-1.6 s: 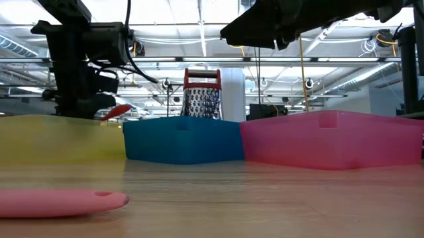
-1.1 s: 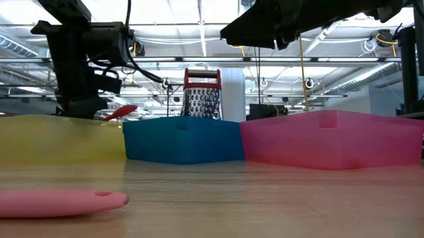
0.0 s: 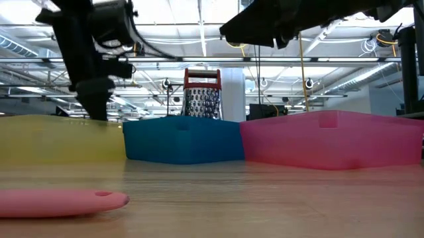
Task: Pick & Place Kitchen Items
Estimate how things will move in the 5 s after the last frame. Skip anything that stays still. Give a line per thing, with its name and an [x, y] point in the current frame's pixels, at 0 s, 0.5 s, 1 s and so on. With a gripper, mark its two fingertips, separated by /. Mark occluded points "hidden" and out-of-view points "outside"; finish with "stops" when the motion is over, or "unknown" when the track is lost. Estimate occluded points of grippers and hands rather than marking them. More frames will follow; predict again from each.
pink spatula: [58, 203] [58, 203] [58, 203] [58, 203] [60, 202] [65, 201] [67, 200] [68, 201] [68, 201] [69, 197] [72, 191]
robot's left gripper: [103, 126]/[105, 129] [110, 91]/[109, 89] [94, 48]/[75, 29] [53, 107]/outside [89, 195]/[35, 198] outside [89, 230]/[81, 234] [83, 230]/[71, 237] [92, 222]/[80, 229] [114, 201]/[105, 205] [139, 167]/[135, 169]
robot's right gripper: [218, 35]/[224, 42] [217, 33]/[223, 40] [218, 17]/[218, 31] [219, 23]/[219, 36] [214, 35]/[215, 43] [209, 43]/[213, 50] [209, 42]/[212, 49] [224, 21]/[216, 38] [232, 58]/[217, 85] [168, 137]/[182, 156] [122, 181]/[152, 196]

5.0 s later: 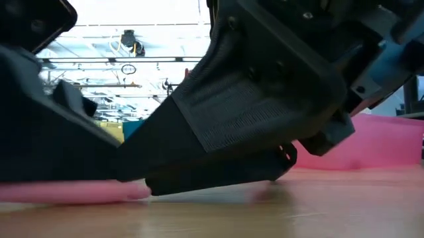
pink spatula: [72, 191] hidden hidden [70, 199] [70, 199] [70, 197] [70, 177] [70, 155] [76, 68] [118, 65] [123, 79]
robot's left gripper: [139, 167]/[135, 169] [170, 102]/[168, 100] outside outside outside outside outside outside [98, 87]/[96, 86] [145, 64]/[145, 64] [147, 80]/[147, 80]
robot's right gripper: [122, 181]/[152, 196] [132, 193]/[150, 196] [51, 182]/[95, 178] outside/[87, 234] [60, 235]/[72, 227] [48, 222]/[62, 214] [38, 181]/[52, 176] [37, 150]/[57, 146] [166, 68]/[172, 66] [264, 39]/[259, 37] [289, 29]/[286, 38]

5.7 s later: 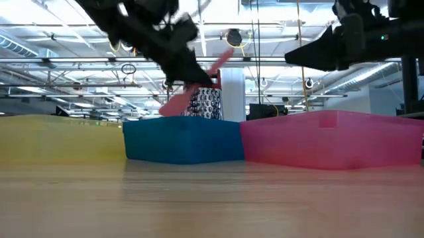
long red spatula: hidden hidden hidden hidden hidden hidden hidden hidden hidden [9, 164] [21, 170]
robot's left gripper: [210, 82]/[211, 82] [201, 140]/[202, 139] [202, 133]/[204, 132] [181, 79]/[181, 73] [82, 102]/[84, 96] outside outside outside outside outside outside
robot's right gripper: [282, 59]/[283, 62] [277, 65]/[276, 68] [277, 64]/[276, 69] [277, 66]/[276, 71] [281, 76]/[278, 80] stops

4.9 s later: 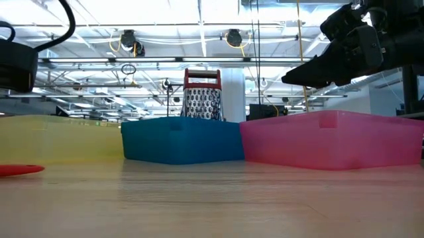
long red spatula: [19, 170] [28, 170] [63, 163] [67, 165] [69, 167] [69, 166] [70, 163] [70, 166] [70, 167] [79, 169] [88, 171]
robot's left gripper: outside outside [58, 158]/[57, 157] [81, 153]/[81, 153] [65, 136]/[60, 132] [3, 163]/outside [17, 155]/[6, 155] [8, 166]/outside outside [31, 149]/[31, 149] [68, 147]/[66, 146]
robot's right gripper: [282, 77]/[278, 81] [282, 66]/[277, 72] [235, 50]/[228, 58] [148, 96]/[147, 100] [123, 88]/[126, 93] [124, 91]/[127, 94] [125, 93]/[127, 95] [125, 93]/[127, 95] [125, 93]/[128, 96] [136, 107]/[134, 109] [160, 142]/[158, 143]

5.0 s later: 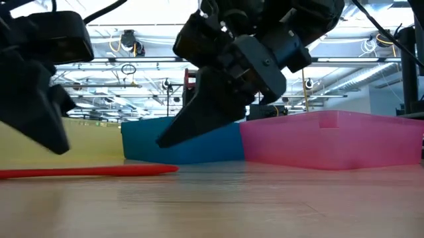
long red spatula: [88, 171] [88, 171] [88, 171] [88, 171] [88, 170] [94, 167] [107, 148] [162, 114] [194, 117] hidden hidden
robot's left gripper: [68, 147]/[66, 146] [53, 153]/[38, 149] [68, 152]/[54, 149] [54, 153]/[36, 149] [52, 152]/[34, 149] [75, 141]/[60, 135] [107, 117]/[98, 110] [135, 33]/[130, 22] [133, 44]/[128, 36] [138, 66]/[138, 61] [110, 35]/[107, 28]
robot's right gripper: [160, 142]/[158, 143] [146, 142]/[146, 142] [136, 179]/[141, 176] [166, 220]/[169, 214] [167, 217]/[168, 213] [159, 171]/[160, 167] [165, 141]/[165, 138] [205, 82]/[204, 80] [226, 101]/[223, 101] [212, 121]/[208, 119] [213, 66]/[211, 69]

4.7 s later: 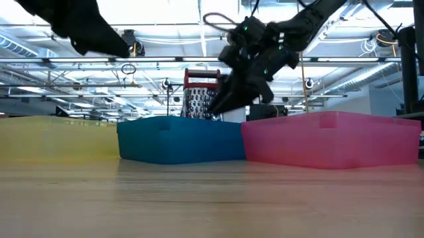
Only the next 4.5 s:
robot's left gripper: [132, 55]/[131, 50] [102, 32]/[98, 27] [101, 19]/[89, 14] [120, 33]/[114, 29] [125, 40]/[121, 37] [131, 44]/[131, 40] [138, 49]/[138, 45] [146, 33]/[147, 29] [147, 36]/[148, 32] [147, 36]/[148, 32]
robot's right gripper: [212, 115]/[208, 112] [228, 38]/[225, 43] [281, 31]/[278, 36] [320, 43]/[316, 46] [324, 54]/[321, 56] [300, 49]/[300, 50] [278, 50]/[280, 53] [244, 72]/[250, 74] [239, 114]/[247, 116] [236, 134]/[245, 136]

